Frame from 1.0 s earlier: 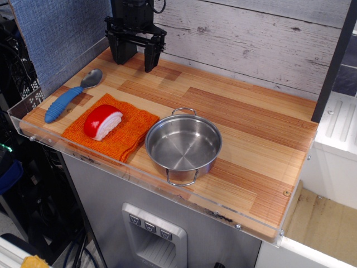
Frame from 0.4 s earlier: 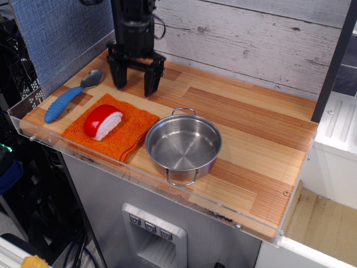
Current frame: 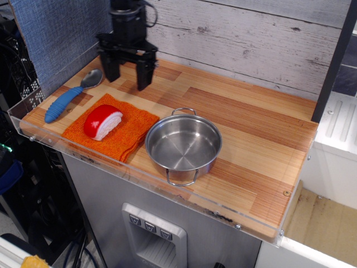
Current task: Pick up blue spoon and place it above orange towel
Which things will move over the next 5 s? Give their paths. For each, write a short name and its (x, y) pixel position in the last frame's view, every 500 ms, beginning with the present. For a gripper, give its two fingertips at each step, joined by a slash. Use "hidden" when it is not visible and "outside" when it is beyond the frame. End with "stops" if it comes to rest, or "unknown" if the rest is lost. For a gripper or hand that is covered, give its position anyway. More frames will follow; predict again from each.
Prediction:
blue-handled spoon: (73, 95) (73, 95) (73, 95) (72, 95) (67, 94) (64, 93) (61, 92) (58, 80) (73, 55) (122, 73) (143, 76)
black robot gripper: (112, 81)/(142, 90) (98, 83)/(127, 91) (84, 84)/(113, 93) (72, 86)/(99, 94) (66, 90)/(84, 96) (60, 93)/(72, 97) (58, 92)/(70, 96) (54, 79)/(67, 83) (68, 54)/(84, 58) (118, 73)/(133, 77) (139, 76)/(152, 80)

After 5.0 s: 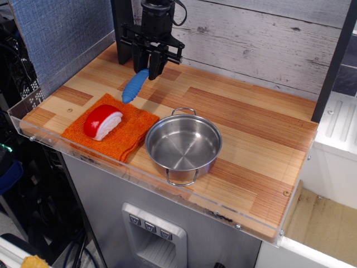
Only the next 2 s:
blue-handled spoon: (143, 76) (145, 85) (145, 87) stops
black robot gripper: (139, 76)/(152, 80) (141, 85)/(153, 89) (133, 78)/(150, 83) (123, 67)/(145, 73) (112, 55)/(141, 63)

